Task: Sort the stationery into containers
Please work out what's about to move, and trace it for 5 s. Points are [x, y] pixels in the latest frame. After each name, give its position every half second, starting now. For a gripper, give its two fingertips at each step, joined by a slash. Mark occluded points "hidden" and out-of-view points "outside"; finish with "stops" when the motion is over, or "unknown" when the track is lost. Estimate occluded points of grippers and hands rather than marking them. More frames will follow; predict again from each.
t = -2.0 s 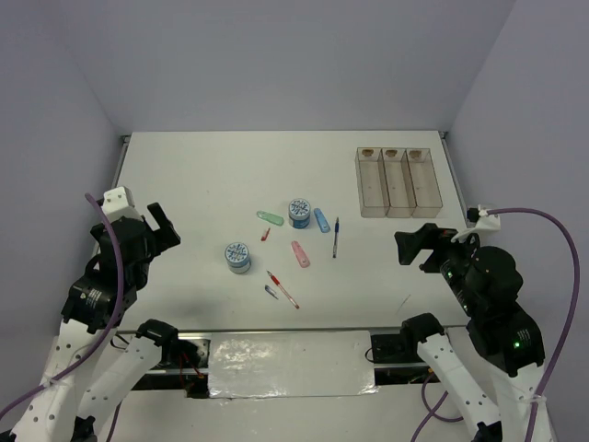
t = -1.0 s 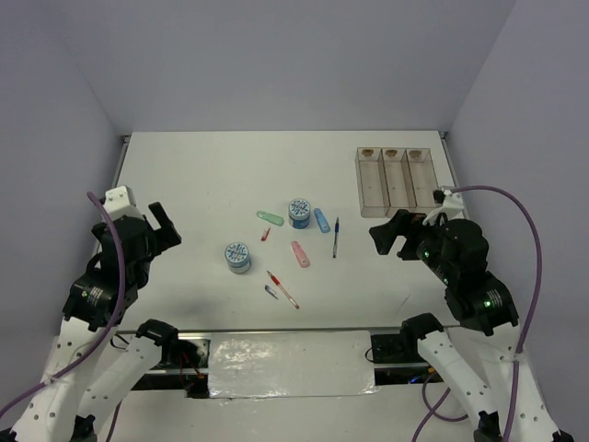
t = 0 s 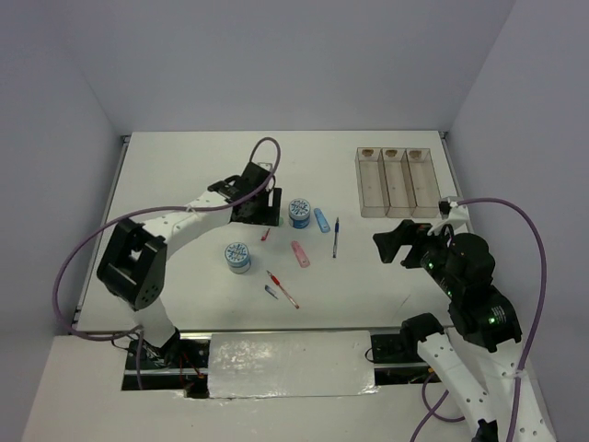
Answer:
red pen cap: [266, 235] [266, 235] [266, 235] [266, 235] hidden [294, 239] [305, 249] [303, 249] stops
robot's left gripper: [248, 219]/[274, 222] [251, 227]/[275, 231] [251, 234]/[271, 237] [261, 234]/[270, 236] [265, 236]/[267, 237] [285, 239]/[287, 240] [296, 241]/[297, 243] [300, 248]/[301, 250] [300, 249]/[301, 251] [299, 249]/[300, 251] [296, 245]/[300, 251]
robot's right gripper: [375, 234]/[405, 234] [377, 235]/[407, 235] [374, 236]/[403, 236] [374, 237]/[403, 236] [373, 237]/[403, 236] [357, 232]/[382, 231] [314, 247]/[328, 244] [304, 244]/[322, 241] [299, 242]/[310, 239] [297, 245]/[301, 243] [300, 243]/[300, 243]

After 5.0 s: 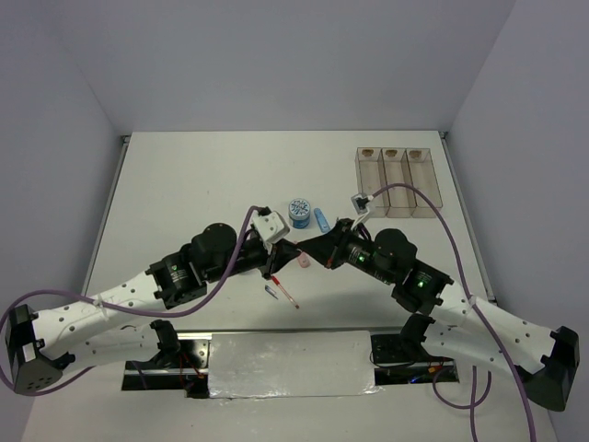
red pen cap: [299, 247] [314, 241] [325, 231] [321, 231] [318, 234] [316, 239] [316, 240] [318, 237] [289, 230] [230, 236] [223, 233]
robot's left gripper: [296, 245]/[300, 252] [286, 222]/[306, 249] [312, 229]/[323, 250] [316, 232]/[322, 251] [316, 233]/[321, 247] [317, 236]/[319, 243] [317, 237]/[319, 243] [319, 239]/[319, 239] [283, 217]/[283, 217] [225, 231]/[225, 231] [218, 234]/[218, 234]
robot's right gripper: [300, 243]/[300, 243] [319, 238]/[319, 238] [329, 222]/[329, 222] [326, 222]/[326, 222] [318, 225]/[318, 225] [320, 228]/[320, 228] [320, 232]/[320, 232] [321, 239]/[316, 227] [326, 246]/[341, 225] [292, 284]/[311, 266] [285, 291]/[295, 280]

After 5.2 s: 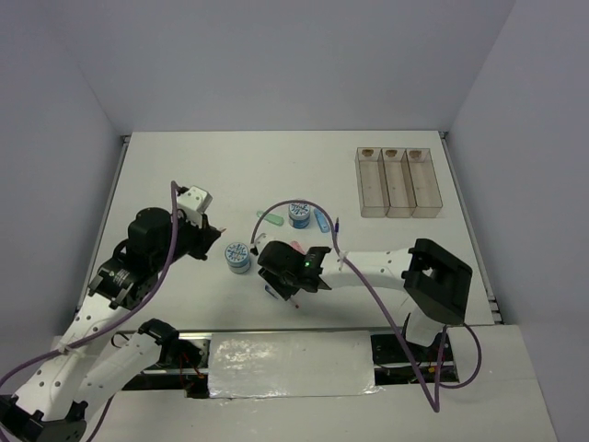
red pen cap: [220, 232] [223, 233] [226, 234] [249, 235] [275, 236] [274, 254] [276, 267] [277, 271] stops
red pen: [283, 289] [285, 287] [287, 285] [300, 276] [315, 265] [315, 261] [308, 271] [306, 275] stops
robot's left gripper: [218, 231]/[218, 231] [222, 232]/[222, 232] [224, 233]/[224, 233] [250, 248]/[250, 248] [270, 234]/[270, 234] [268, 250]/[268, 250] [271, 265]/[271, 265] [273, 269]/[273, 269] stops
robot's right gripper: [281, 290]/[290, 280] [283, 294]/[291, 285] [288, 288]/[288, 288] [301, 268]/[301, 268] [319, 268]/[319, 268] [329, 259]/[329, 259] [314, 275]/[314, 275] [321, 278]/[321, 278] stops

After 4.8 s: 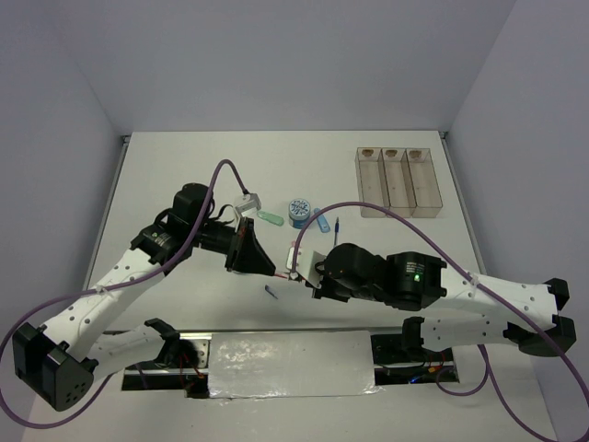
red pen cap: [279, 275] [279, 276] [279, 277] [279, 276] [280, 274] [282, 271] [282, 268] [283, 271] [283, 271] [285, 268] [267, 281]
red pen: [306, 276] [306, 276] [303, 277] [297, 277] [300, 277] [303, 276] [300, 275] [303, 276] [303, 277] [302, 276] [267, 286]
robot's left gripper: [274, 271]/[274, 271] [275, 272]/[275, 272] [275, 273]/[275, 273] [275, 274]/[275, 274] [277, 269]/[277, 269] [279, 267]/[279, 267] [279, 264]/[279, 264] [280, 268]/[280, 268] [280, 268]/[280, 268] [284, 264]/[284, 264] [288, 248]/[291, 267]
robot's right gripper: [318, 280]/[318, 280] [317, 281]/[317, 281] [310, 280]/[310, 280] [308, 278]/[308, 278] [304, 277]/[304, 277] [308, 274]/[308, 274] [306, 272]/[306, 272] [307, 276]/[307, 276] [306, 276]/[306, 276] [302, 279]/[302, 279] [280, 272]/[280, 272]

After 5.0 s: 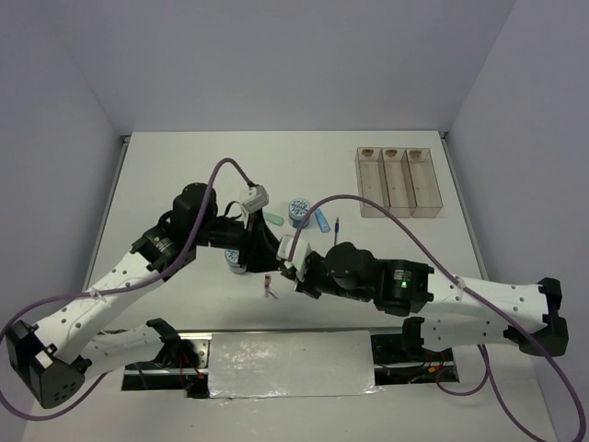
red pen cap: [267, 281] [230, 314] [229, 315] [229, 315] [229, 315] [231, 316] [247, 297] [273, 278] [289, 272] [295, 272] [326, 234]
red pen: [267, 286] [219, 297] [218, 297] [218, 297] [218, 297] [221, 298] [240, 275] [271, 253] [289, 247] [295, 247] [327, 211]
robot's left gripper: [288, 253]/[290, 267] [250, 209]/[277, 217] [194, 272]/[219, 254] [200, 296]/[220, 278] [209, 302]/[225, 289] [221, 301]/[222, 300] [237, 279]/[238, 278] [276, 258]/[277, 258] [291, 250]/[291, 251] [297, 251]/[298, 252] [262, 220]/[287, 226]
robot's right gripper: [281, 273]/[281, 273] [292, 255]/[292, 255] [291, 251]/[320, 231] [294, 251]/[324, 233] [295, 252]/[325, 234] [301, 251]/[330, 234] [305, 252]/[333, 236] [294, 242]/[320, 231] [291, 240]/[312, 232] [292, 234]/[293, 234] [323, 201]/[324, 201]

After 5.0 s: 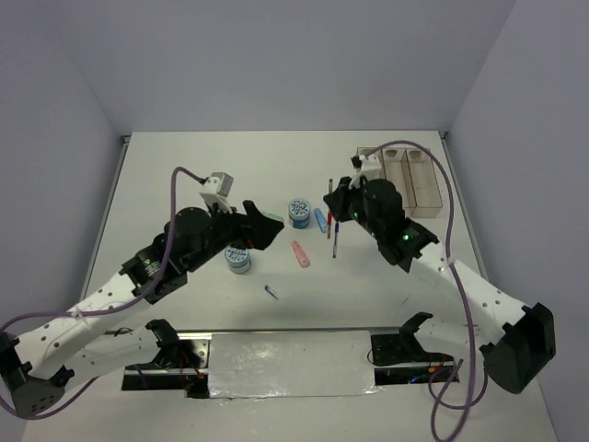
red pen cap: [329, 230] [369, 182] [371, 184] [367, 199] hidden hidden hidden hidden [367, 200] stops
red pen: [329, 207] [368, 162] [370, 166] [366, 185] hidden [366, 186] [366, 186] hidden [366, 186] stops
blue pen: [336, 238] [336, 238] [336, 238] [336, 238] [336, 238] [336, 238] [340, 242] [345, 232] [358, 231] [365, 231] [366, 233]
robot's left gripper: [255, 219]/[281, 223] [203, 233]/[235, 239] [207, 238]/[239, 246] [209, 239]/[241, 247] [200, 243]/[233, 246] [199, 248]/[233, 249] [201, 249]/[234, 250] [219, 273]/[249, 264] [250, 287]/[276, 274] [260, 292]/[283, 280] [263, 295]/[273, 290]
robot's right gripper: [326, 197]/[328, 196] [366, 147]/[367, 147] [369, 157]/[371, 157] [363, 166]/[378, 166] [315, 200]/[345, 198] [325, 233]/[345, 233] [339, 233]/[339, 233] [344, 225]/[344, 225] [357, 225]/[357, 225] [367, 223]/[367, 223] [365, 227]/[365, 227]

